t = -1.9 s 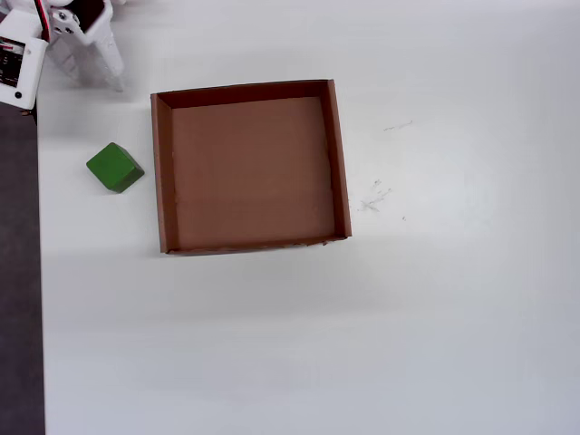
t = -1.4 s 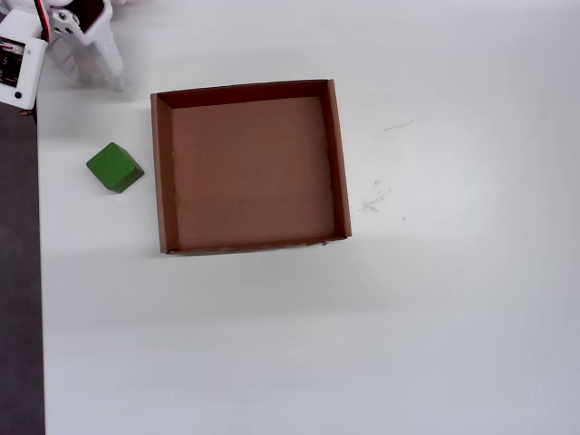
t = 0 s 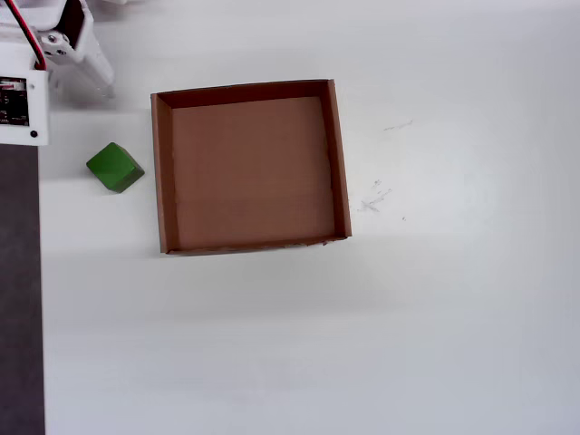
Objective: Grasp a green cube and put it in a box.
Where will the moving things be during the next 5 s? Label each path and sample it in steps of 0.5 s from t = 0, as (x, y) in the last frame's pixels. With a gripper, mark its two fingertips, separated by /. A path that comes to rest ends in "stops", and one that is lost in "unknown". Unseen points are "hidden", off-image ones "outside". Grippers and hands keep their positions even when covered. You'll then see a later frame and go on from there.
green cube: (115, 168) (115, 168) (115, 168) (115, 168) (115, 168) (115, 168) (115, 168) (115, 168) (113, 170) (108, 167) (102, 163)
white robot gripper: (112, 96)/(60, 98) (94, 125)/(38, 138) (113, 128)/(60, 155) (123, 135)/(74, 171) (125, 142)/(78, 182) (132, 146)/(87, 188) (138, 152)/(94, 194) (142, 152)/(97, 193) (138, 159)/(103, 186) (132, 157)/(99, 181) (126, 152)/(93, 177)

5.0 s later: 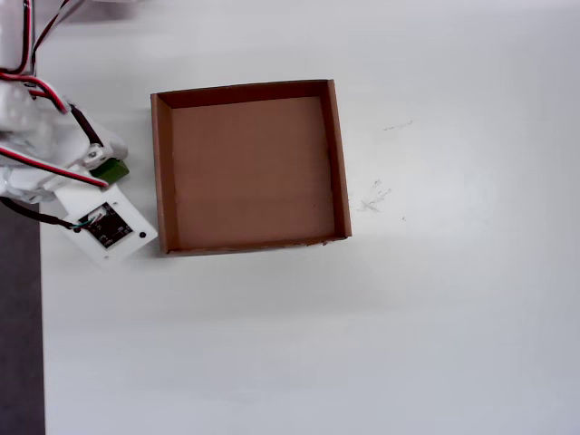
green cube: (102, 163) hidden hidden hidden hidden hidden hidden hidden hidden (208, 160) (208, 160)
white robot gripper: (126, 152)/(93, 177) (142, 101)/(108, 128) (178, 111)/(144, 140) (207, 120)/(173, 149) (221, 137)/(187, 168) (227, 142)/(193, 173) (227, 142)/(195, 172) (229, 146)/(193, 178) (232, 140)/(184, 187) (190, 122)/(127, 159) (146, 82)/(86, 88)

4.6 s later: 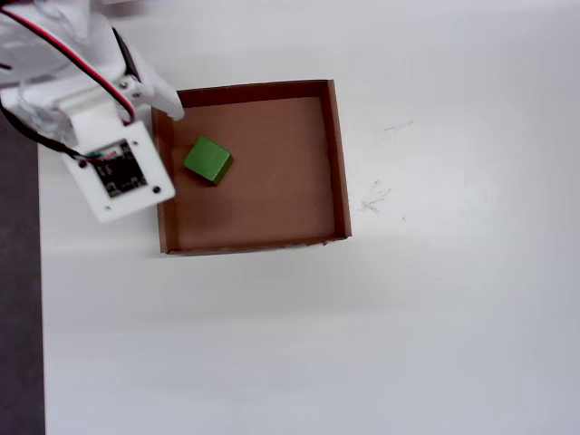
white robot gripper: (179, 118)/(113, 152) (138, 73)/(80, 72) (141, 89)/(87, 82) (147, 88)/(92, 82) stops

